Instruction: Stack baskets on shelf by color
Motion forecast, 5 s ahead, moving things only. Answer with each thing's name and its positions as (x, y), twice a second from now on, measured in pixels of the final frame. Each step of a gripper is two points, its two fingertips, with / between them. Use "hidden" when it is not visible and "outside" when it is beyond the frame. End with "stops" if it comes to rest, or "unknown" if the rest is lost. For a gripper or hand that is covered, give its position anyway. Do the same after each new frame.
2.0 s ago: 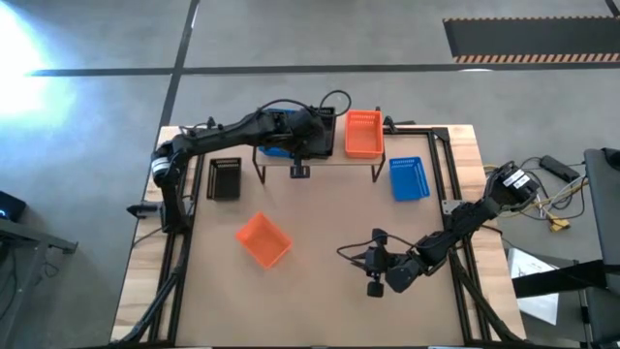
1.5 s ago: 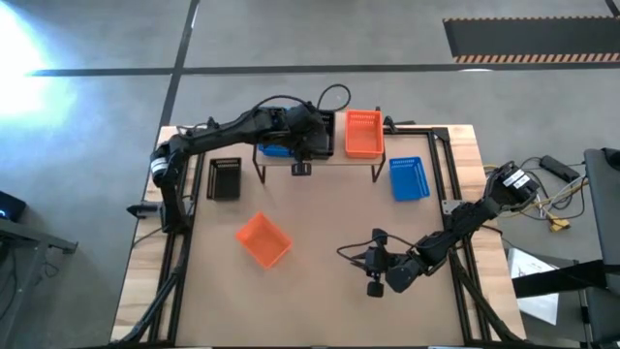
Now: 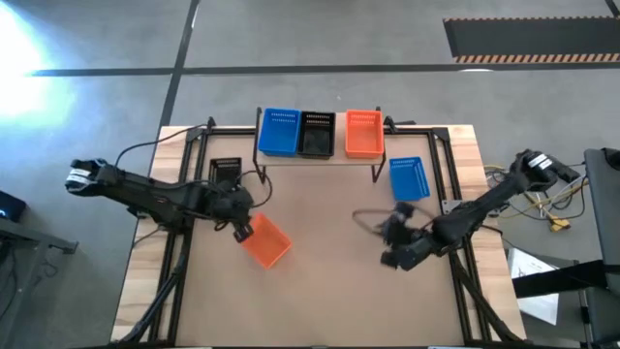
blue plastic basket: (409, 178) (409, 178) (412, 180) (404, 198) (357, 247) (351, 252) (345, 257) (332, 237) (316, 212) (301, 186) (285, 119)
robot's left gripper: (249, 210)/(253, 217) (290, 214)/(291, 222) (294, 218)/(295, 226) (295, 226)/(296, 234) (307, 228)/(305, 237) (327, 245)/(316, 256) (327, 253)/(322, 257) (319, 258)/(319, 258) (310, 252)/(310, 252) (292, 205)/(292, 205) (282, 129)/(282, 129)
robot's right gripper: (375, 231)/(376, 228) (400, 205)/(404, 198) (404, 204)/(407, 196) (393, 220)/(393, 220) (368, 271)/(368, 271) (354, 278)/(354, 278) (354, 279)/(354, 279) (346, 275)/(344, 273) (345, 268)/(340, 259) (366, 255)/(366, 252) (368, 247)/(369, 246)

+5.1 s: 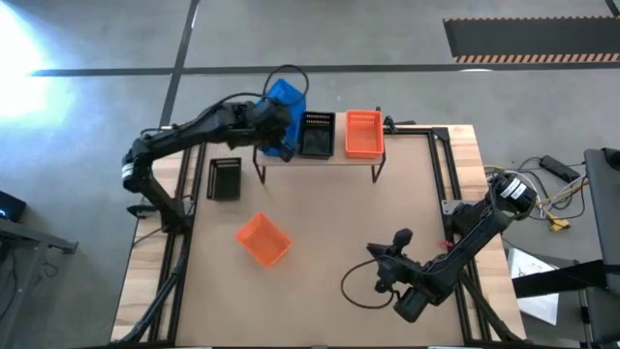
blue plastic basket: (282, 107) (284, 121) (278, 121) (278, 121) (282, 121) (285, 121) (287, 124) (287, 126) (286, 119) (285, 120) (284, 127)
robot's left gripper: (281, 129)/(281, 129) (284, 141)/(284, 141) (272, 138)/(272, 138) (277, 136)/(277, 136) (287, 134)/(287, 134) (289, 133)/(296, 136) (296, 124)/(302, 133) (280, 136)/(280, 147) (282, 138)/(282, 139) (287, 140)/(287, 140) (282, 139)/(282, 143)

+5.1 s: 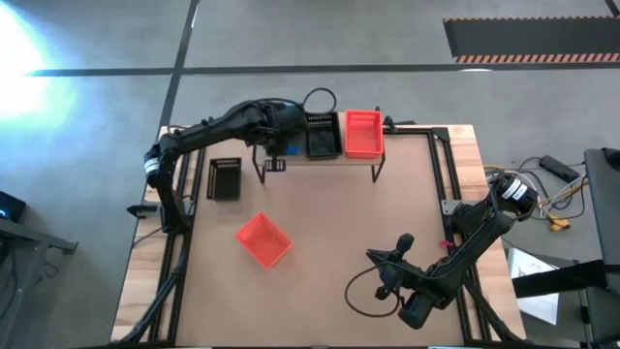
robot's left gripper: (282, 137)/(282, 143) (280, 135)/(279, 147) (280, 146)/(280, 157) (275, 141)/(275, 149) (273, 152)/(276, 160) (268, 161)/(271, 169) (268, 164)/(271, 171) (268, 167)/(271, 174) (268, 167)/(271, 174) (267, 168)/(270, 175) (250, 184)/(252, 192)
robot's right gripper: (367, 253)/(368, 251) (367, 253)/(368, 251) (367, 253)/(368, 251) (361, 234)/(361, 233) (330, 185)/(331, 180) (320, 159)/(321, 148) (317, 152)/(317, 150) (318, 153)/(318, 152) (316, 152)/(316, 150) (318, 148)/(318, 141) (315, 170)/(315, 166)

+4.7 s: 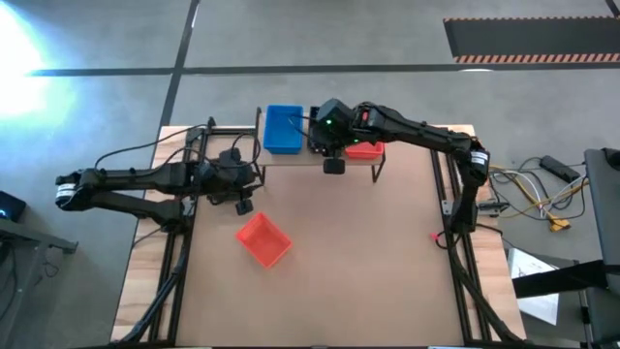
orange plastic basket: (263, 239) (263, 239) (263, 239) (282, 249) (287, 251) (284, 250) (289, 245) (315, 221) (345, 156) (362, 127) (362, 131)
robot's left gripper: (261, 174)/(263, 182) (246, 190)/(248, 197) (229, 216)/(233, 223) (270, 216)/(273, 224) (278, 209)/(282, 216) (268, 236)/(270, 245) (267, 240)/(270, 249) (267, 241)/(270, 249) (271, 244)/(273, 252) stops
robot's right gripper: (319, 146)/(319, 141) (312, 198)/(312, 195) (299, 249)/(298, 246) (300, 257)/(295, 249) (305, 264)/(301, 257) (302, 269)/(299, 262) (302, 267)/(302, 267) (327, 241)/(327, 241) (357, 157)/(357, 157) (366, 145)/(366, 145) (368, 150)/(368, 144)

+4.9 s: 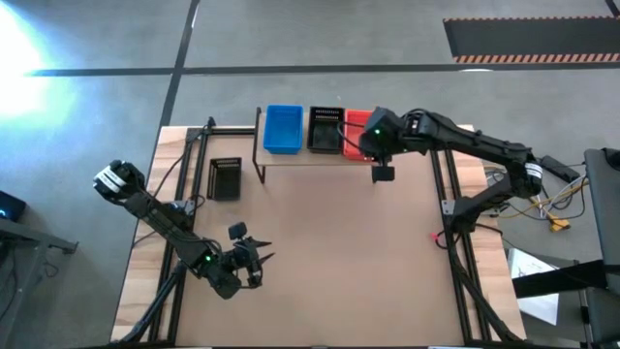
black plastic basket: (225, 178) (225, 178) (225, 178) (225, 178) (225, 178) (225, 178) (225, 178) (225, 179) (232, 214) (272, 226) (321, 147)
robot's left gripper: (272, 246)/(275, 254) (272, 246)/(275, 254) (272, 245)/(275, 253) (272, 243)/(274, 252) (235, 213)/(238, 220) (230, 192)/(233, 200) (228, 190)/(229, 203) (227, 199)/(227, 202) (236, 237)/(236, 237) (266, 249)/(266, 249) (326, 169)/(326, 169)
robot's right gripper: (368, 150)/(368, 146) (367, 156)/(368, 147) (359, 153)/(360, 147) (352, 176)/(352, 173) (345, 254)/(344, 251) (350, 260)/(350, 257) stops

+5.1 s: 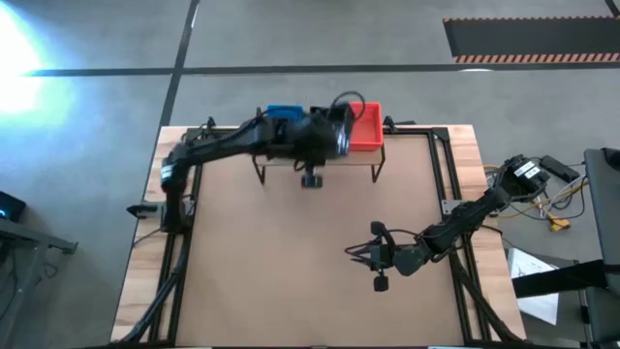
black plastic basket: (330, 131) (325, 109) (325, 120) (323, 124) (322, 127) stops
robot's left gripper: (328, 156)/(328, 156) (323, 135)/(323, 135) (320, 142)/(320, 142) (318, 145)/(318, 145) (318, 139)/(319, 147) (318, 145)/(318, 149) (315, 145)/(315, 145) (315, 141)/(315, 145) (315, 143)/(314, 152) (321, 147)/(321, 152) (323, 142)/(323, 146)

